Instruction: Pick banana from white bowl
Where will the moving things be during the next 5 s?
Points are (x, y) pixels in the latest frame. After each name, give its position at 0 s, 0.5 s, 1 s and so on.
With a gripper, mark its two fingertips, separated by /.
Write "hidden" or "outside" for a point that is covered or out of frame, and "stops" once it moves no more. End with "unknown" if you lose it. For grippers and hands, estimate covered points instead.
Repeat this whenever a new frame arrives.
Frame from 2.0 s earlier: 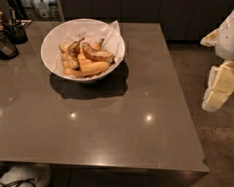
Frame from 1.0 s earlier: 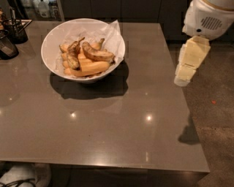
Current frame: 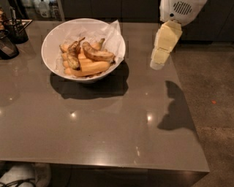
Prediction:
robot gripper: (156, 67)/(163, 21) (139, 61)/(148, 19) (123, 55)/(132, 17) (109, 51)/(120, 16) (103, 49)/(114, 17) (96, 48)/(109, 20) (91, 48)/(105, 26) (93, 46)/(102, 30) (90, 46)/(99, 33) (89, 51)/(98, 37) (90, 52)/(98, 39)

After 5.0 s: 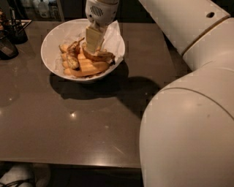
robot gripper: (90, 52)/(98, 39) (94, 53)/(101, 41) (95, 54)/(102, 42) (95, 54)/(101, 42) (94, 53)/(101, 42) (94, 52)/(100, 40) (95, 50)/(102, 38) (95, 51)/(102, 39) (93, 53)/(102, 41) (91, 56)/(100, 43) (91, 58)/(100, 45)

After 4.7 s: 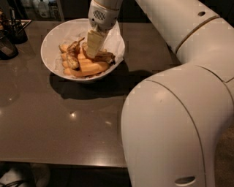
brown-spotted banana: (97, 54) (97, 54) (97, 54) (97, 54) (96, 54) (96, 51) (98, 47) (99, 44) (95, 44) (90, 50) (84, 57)
robot gripper: (90, 57)/(100, 44) (91, 58)/(100, 45) (92, 59)/(100, 46) (93, 60)/(100, 48) (93, 60)/(97, 53) (93, 58)/(97, 50) (95, 55)/(100, 47) (97, 53)/(101, 45) (93, 53)/(97, 46) (86, 61)/(91, 52) (79, 69)/(85, 59)

